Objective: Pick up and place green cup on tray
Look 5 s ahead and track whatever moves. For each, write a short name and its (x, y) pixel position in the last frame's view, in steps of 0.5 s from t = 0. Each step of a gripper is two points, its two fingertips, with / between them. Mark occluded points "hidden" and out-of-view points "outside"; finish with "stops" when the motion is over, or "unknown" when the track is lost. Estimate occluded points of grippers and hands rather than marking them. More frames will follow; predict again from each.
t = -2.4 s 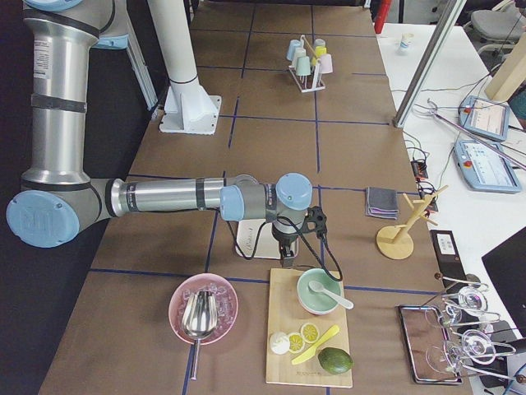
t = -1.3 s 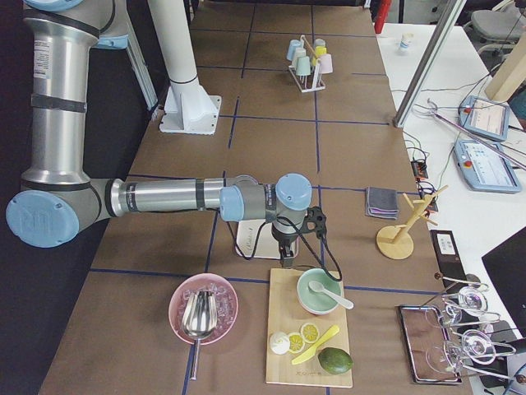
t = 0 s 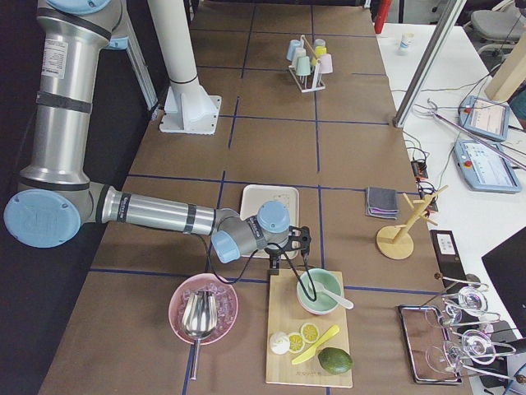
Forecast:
cream rectangular tray: (268, 221) (268, 221) (268, 221) (268, 221) (268, 221) (268, 221) (275, 194) (282, 162) (287, 133) (285, 114) (282, 114)
robot's right gripper: (277, 245)/(276, 269) (273, 243)/(271, 263) (270, 245)/(268, 262) (266, 250)/(265, 262) (264, 254)/(263, 262) (264, 256)/(263, 261) (266, 241)/(266, 242) (277, 204)/(277, 206) (286, 155)/(286, 156) (279, 135)/(279, 136) (275, 135)/(275, 136)

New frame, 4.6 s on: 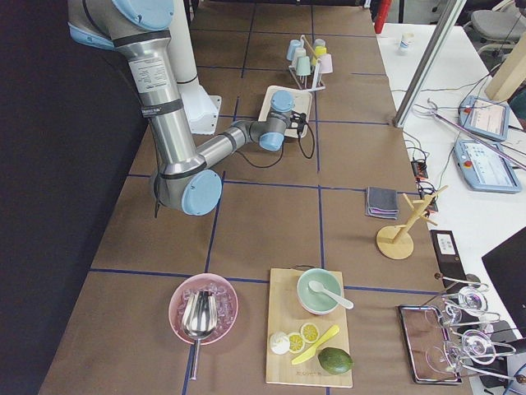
cream rectangular tray: (284, 111) (281, 114) (279, 115) stops
robot's left gripper: (297, 1)/(296, 7) (297, 1)/(296, 7) (297, 2)/(296, 7) (297, 2)/(296, 7) (298, 2)/(296, 7) (302, 5)/(298, 10) (304, 13)/(296, 18) (303, 18)/(291, 22) (305, 12)/(294, 19) (300, 28)/(290, 34) (297, 43)/(284, 53)
robot's right gripper: (278, 134)/(278, 135) (275, 136)/(275, 137) (273, 137)/(273, 138) (272, 138)/(272, 139) (275, 133)/(274, 143) (289, 130)/(285, 149) (294, 138)/(289, 156) (295, 142)/(290, 161) (296, 144)/(290, 163) (297, 146)/(291, 165) (301, 152)/(296, 172)

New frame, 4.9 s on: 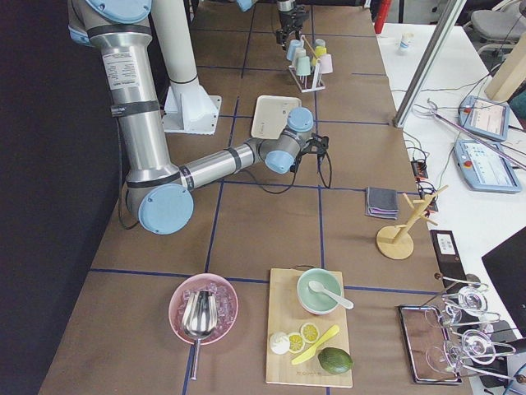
robot's left gripper: (297, 41)/(285, 50) (298, 46)/(284, 57) (303, 55)/(286, 63) (308, 58)/(291, 64) (303, 64)/(287, 70) (304, 70)/(288, 74) (303, 70)/(287, 73) (305, 73)/(288, 76) (307, 71)/(291, 75) (311, 69)/(295, 73) (311, 68)/(295, 72)
robot's right gripper: (300, 150)/(295, 169) (300, 156)/(295, 175) (298, 159)/(293, 178) (297, 161)/(292, 180) stops

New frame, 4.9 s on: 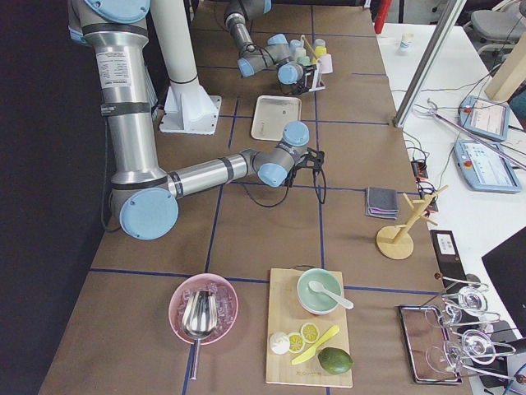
green cup: (303, 66) (303, 66) (303, 66) (303, 66) (303, 65) (303, 63) (302, 60) (301, 59) (301, 61) (302, 71) (304, 83)
robot's left gripper: (312, 68)/(295, 72) (311, 68)/(295, 72) (312, 67)/(296, 71) (312, 66)/(296, 70) (310, 66)/(298, 69) (310, 65)/(299, 68) (308, 57)/(297, 60) (307, 49)/(296, 53) (307, 48)/(295, 54) (309, 62)/(298, 71) (309, 82)/(300, 90)

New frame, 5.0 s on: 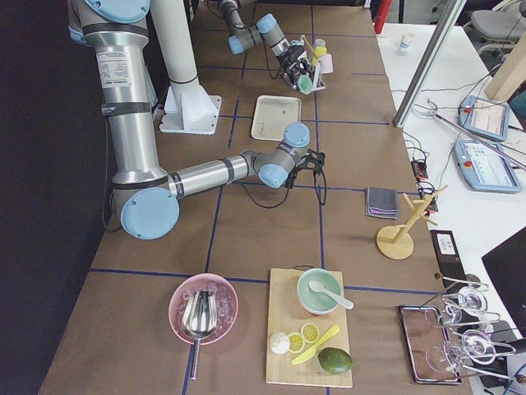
green cup: (304, 83) (300, 89) (297, 95) (292, 101) (288, 105) (287, 108) (287, 111) stops
robot's left gripper: (309, 82)/(300, 90) (308, 89)/(299, 96) (302, 96)/(294, 102) (295, 103)/(287, 109) (295, 104)/(287, 110) (292, 105)/(284, 111) (292, 104)/(280, 112) (291, 97)/(279, 105) (301, 77)/(288, 87) (332, 56)/(321, 69) (335, 28)/(330, 37)
robot's right gripper: (297, 166)/(291, 185) (297, 166)/(291, 185) (297, 165)/(291, 185) (308, 165)/(302, 185) (316, 175)/(311, 197) (315, 179)/(310, 202) (314, 179)/(309, 202) (314, 180)/(309, 202) (315, 181)/(310, 204) (315, 192)/(311, 215) (314, 206)/(310, 231)

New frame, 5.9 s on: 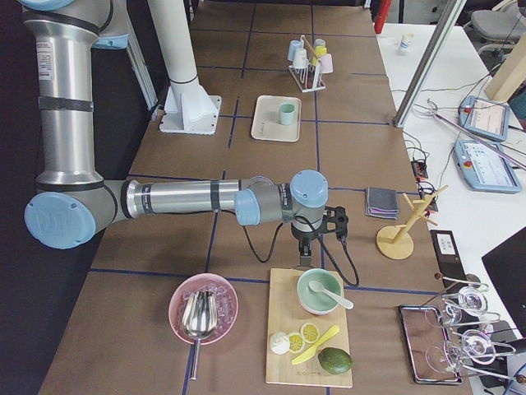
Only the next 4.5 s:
robot's left gripper: outside/(305, 5) outside outside/(292, 0) outside/(287, 2) stops
robot's right gripper: (303, 233)/(304, 260) (285, 247)/(287, 276) stops

